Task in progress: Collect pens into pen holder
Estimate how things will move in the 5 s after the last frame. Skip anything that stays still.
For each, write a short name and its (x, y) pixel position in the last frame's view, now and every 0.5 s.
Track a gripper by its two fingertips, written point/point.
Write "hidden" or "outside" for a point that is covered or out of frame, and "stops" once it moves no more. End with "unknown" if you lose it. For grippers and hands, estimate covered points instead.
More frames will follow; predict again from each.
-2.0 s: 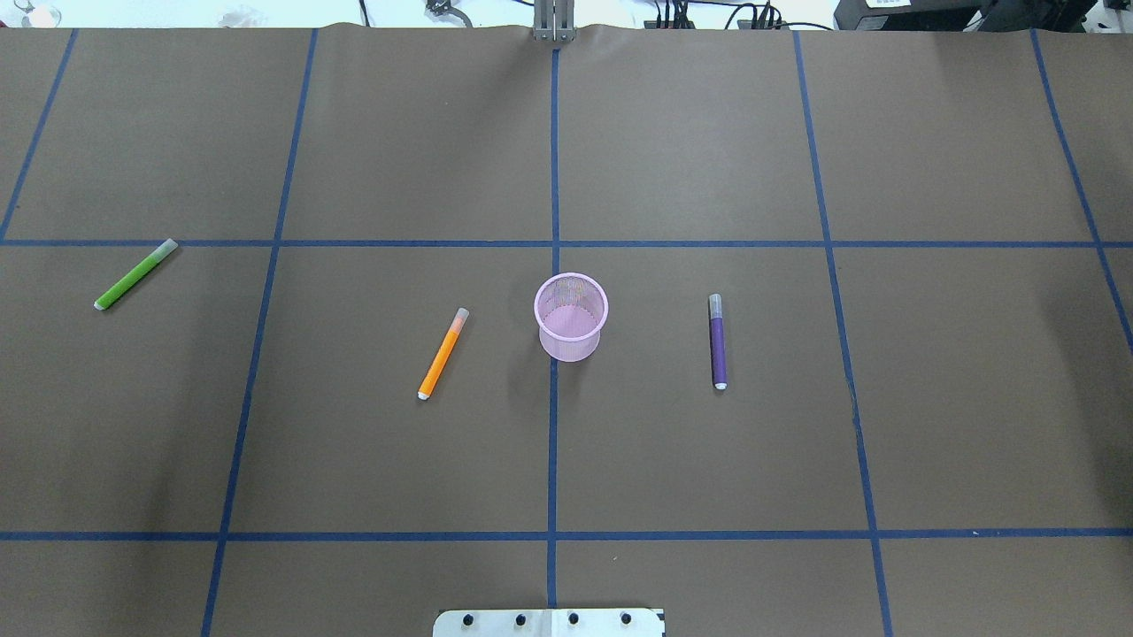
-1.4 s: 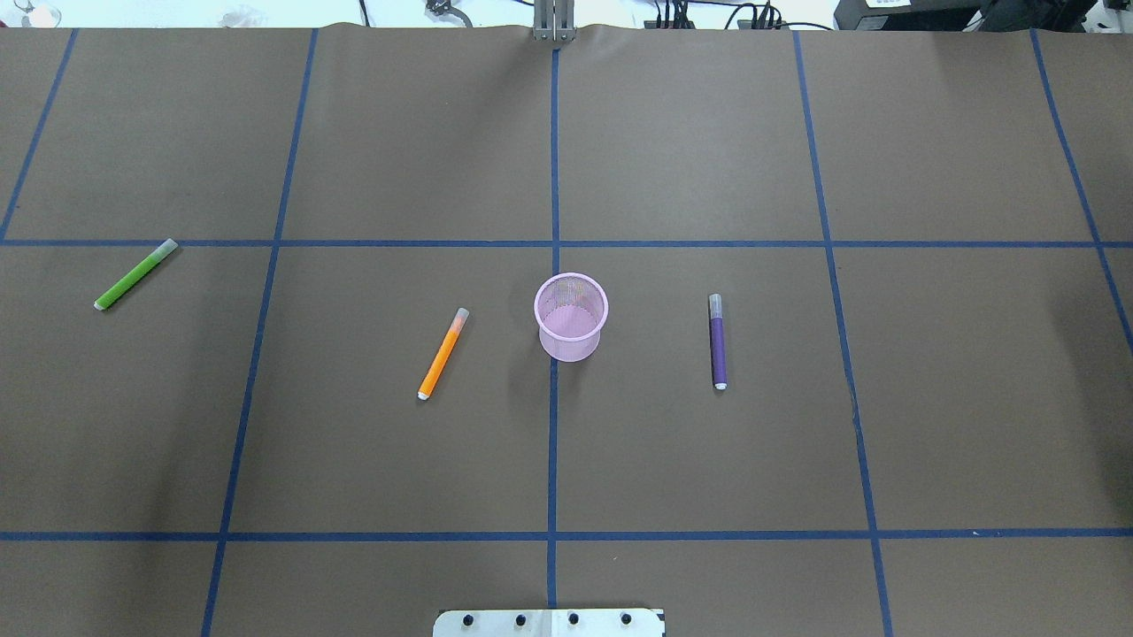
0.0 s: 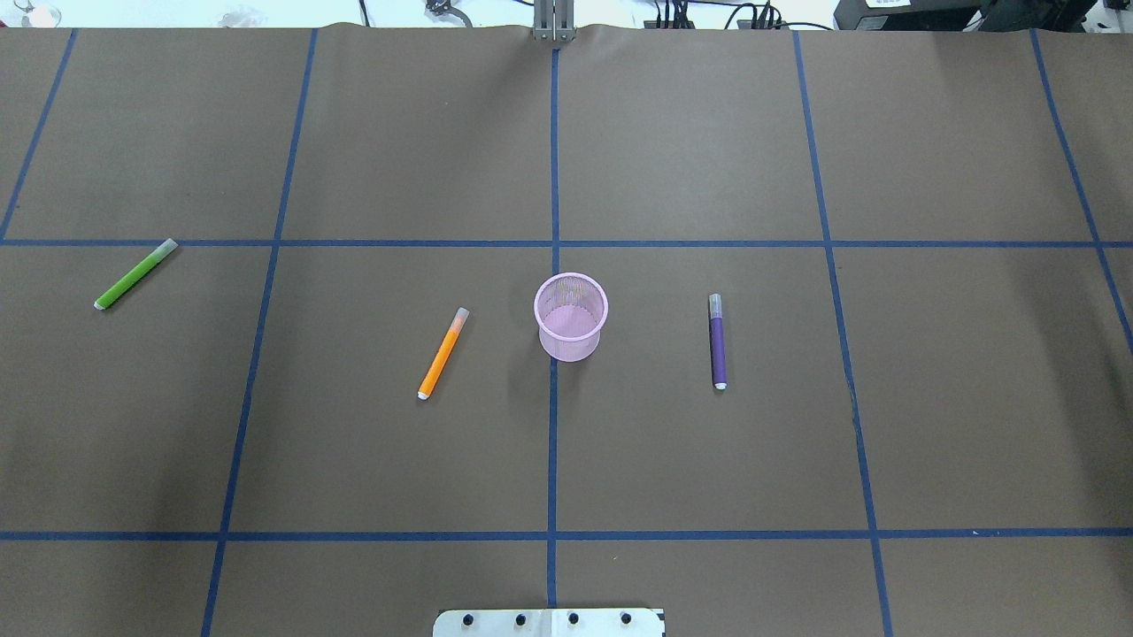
yellow pen: hidden (1105, 230) (909, 202) (715, 200) (625, 225) (586, 257) (576, 287) (574, 304) stops
robot's left gripper: outside outside outside outside outside outside outside outside (36, 239)/(88, 275) (107, 233)/(146, 269) (127, 251)/(156, 280)
robot's right gripper: outside (1111, 225)/(1124, 225) (915, 188)/(927, 191) (693, 189)/(705, 193) (605, 221)/(618, 224) (582, 253)/(595, 256) (567, 257)/(608, 264) (599, 234)/(646, 246) (691, 221)/(738, 235) (776, 237)/(822, 246) (827, 256)/(872, 264)

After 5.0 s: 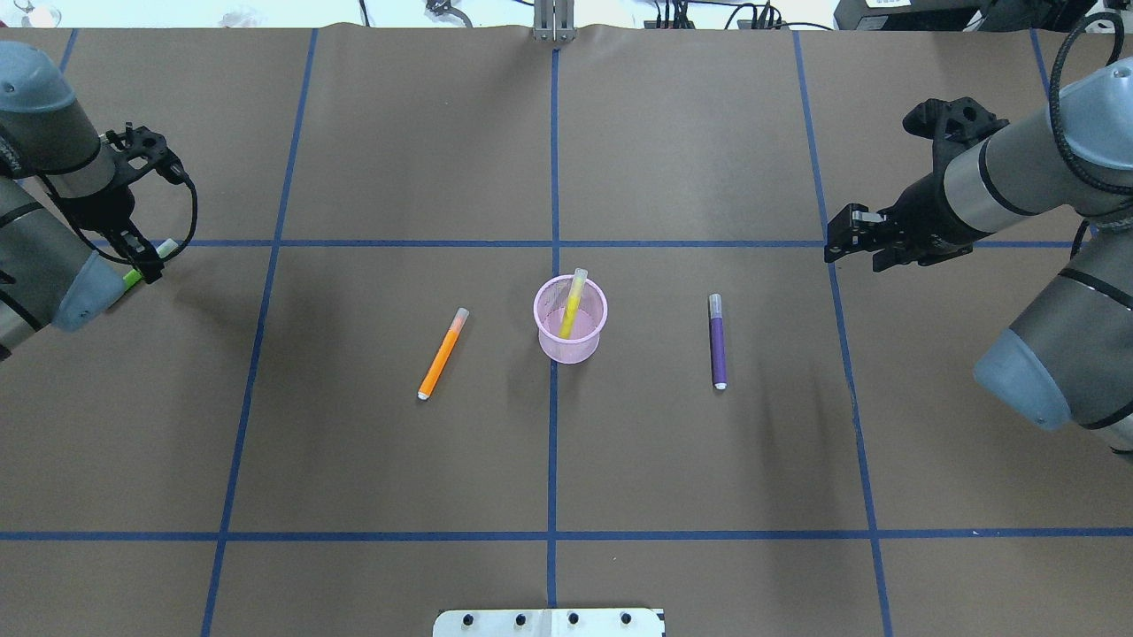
green pen: (136, 274) (136, 274) (136, 274) (136, 274) (136, 274) (163, 250) (291, 236) (436, 225) (518, 234) (573, 251) (580, 284)
robot's left gripper: (127, 251)/(156, 280) (144, 252)/(168, 278) (146, 255)/(167, 277) (143, 260)/(162, 279) (148, 267)/(155, 273) (170, 245)/(177, 252) (299, 220)/(306, 228) (453, 210)/(462, 218) (550, 215)/(560, 223) (584, 234)/(594, 242) (589, 252)/(606, 265)
robot's right gripper: (827, 256)/(872, 264) (834, 257)/(880, 266) (834, 256)/(882, 264) (833, 256)/(882, 265) (833, 256)/(882, 265) (836, 254)/(884, 262) (864, 254)/(911, 261) (900, 264)/(952, 271) (899, 261)/(967, 270) stops

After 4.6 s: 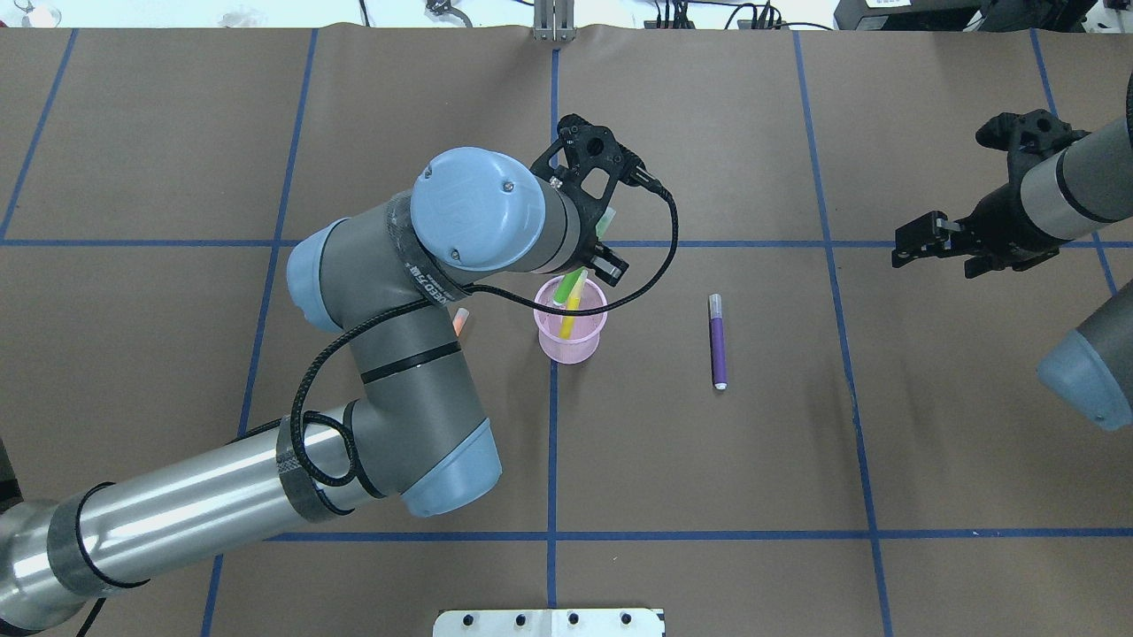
green pen: (584, 255) (579, 291) (577, 304) stops
purple pen: (717, 341) (717, 341) (717, 341) (717, 341) (717, 341) (717, 341) (717, 341) (718, 335) (719, 328) (718, 319) (682, 302)
robot's left gripper: (586, 239)/(597, 247) (585, 249)/(611, 269) (514, 216)/(579, 245) (326, 210)/(386, 234) (276, 213)/(335, 238) (267, 217)/(326, 242) stops
robot's right gripper: (897, 261)/(964, 270) (896, 261)/(964, 270) (854, 255)/(920, 267) (757, 291)/(821, 305) (708, 333)/(764, 342) (705, 322)/(752, 326) (700, 328)/(742, 329) (702, 339)/(737, 340) (714, 343)/(725, 343) (714, 314)/(726, 315) (689, 265)/(702, 270)

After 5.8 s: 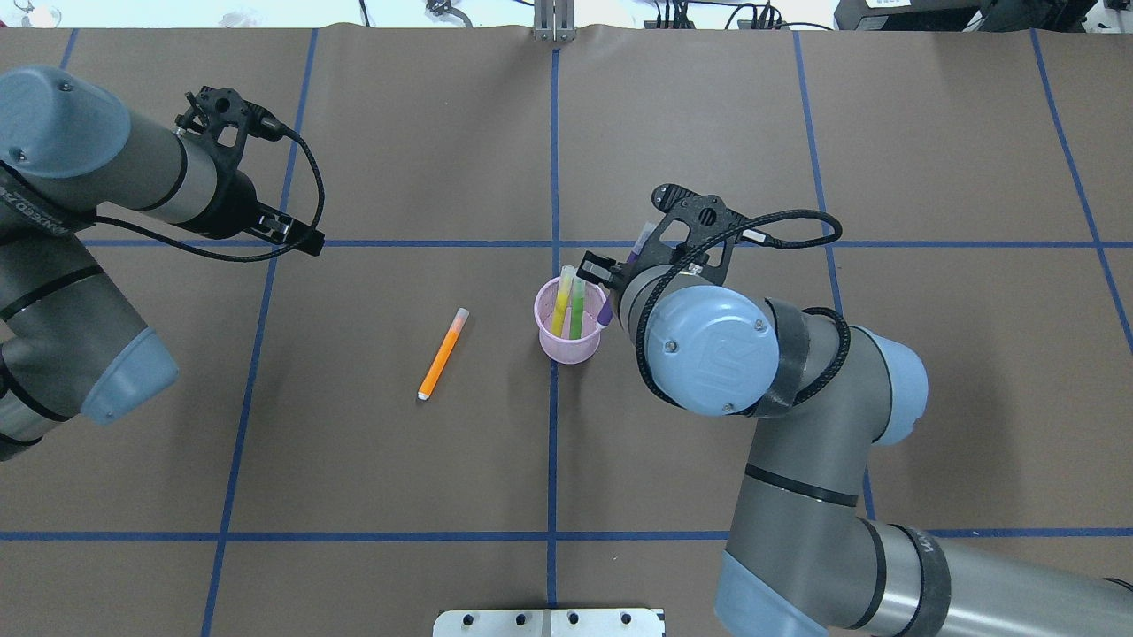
purple pen: (625, 274) (587, 306) stops
orange pen: (443, 354) (443, 354) (443, 354) (443, 354) (443, 354) (443, 354) (443, 354) (443, 354) (443, 354) (442, 353) (456, 320)
robot's left gripper: (261, 222)/(320, 247) (260, 223)/(319, 247) (264, 227)/(324, 250) (311, 238)/(372, 260) (378, 292)/(430, 322) (424, 315)/(468, 338) (427, 320)/(468, 341) (430, 328)/(469, 348) (434, 333)/(469, 351) (438, 338)/(464, 352) (444, 337)/(454, 342)
robot's right gripper: (621, 273)/(634, 278) (589, 282)/(601, 287) (581, 279)/(618, 293) (620, 252)/(689, 280) (726, 229)/(798, 249) (779, 223)/(853, 239) stops

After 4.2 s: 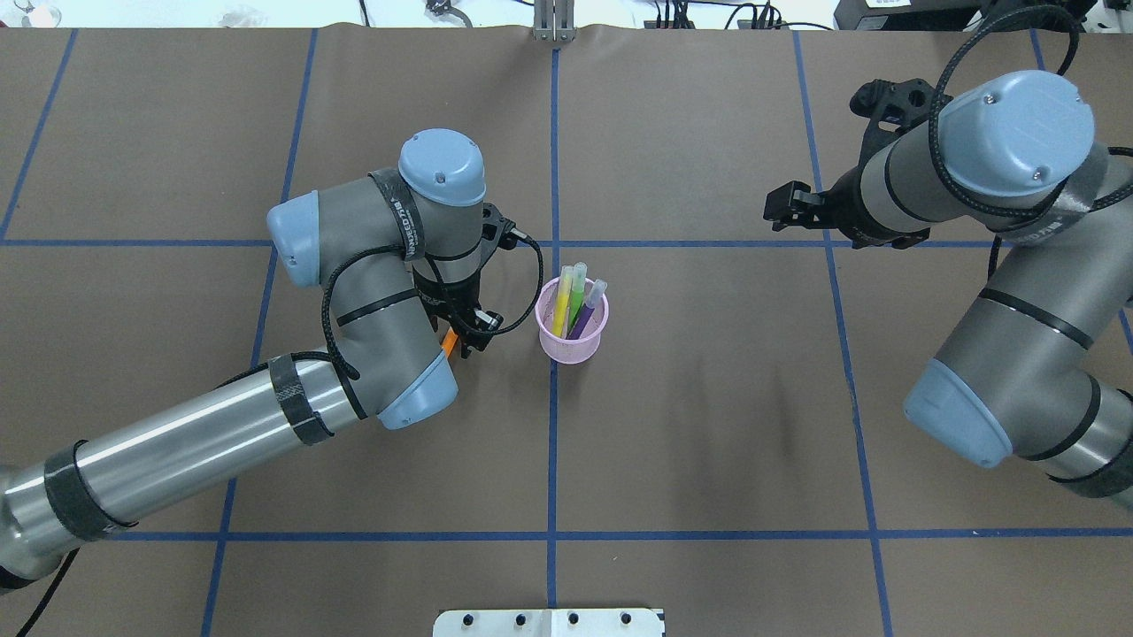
orange pen: (443, 354) (441, 352) (467, 296) (498, 236) (569, 202) (572, 227) (571, 257) (570, 287) (570, 304) stops
robot's left gripper: (435, 335)/(468, 352) (438, 340)/(461, 352) (447, 312)/(457, 317) (499, 220)/(511, 225) (572, 183)/(586, 186) (569, 222)/(582, 225) (571, 253)/(584, 256) (572, 262)/(587, 267) (503, 261)/(565, 280) (350, 233)/(414, 244) (90, 191)/(154, 214)
robot's right gripper: (779, 224)/(852, 240) (778, 224)/(851, 239) (780, 222)/(853, 237) (782, 218)/(855, 234) (786, 214)/(859, 230) (786, 214)/(860, 231) (788, 215)/(861, 232) (790, 215)/(863, 231) (795, 209)/(868, 225) (869, 185)/(946, 196) (1029, 158)/(1110, 157)

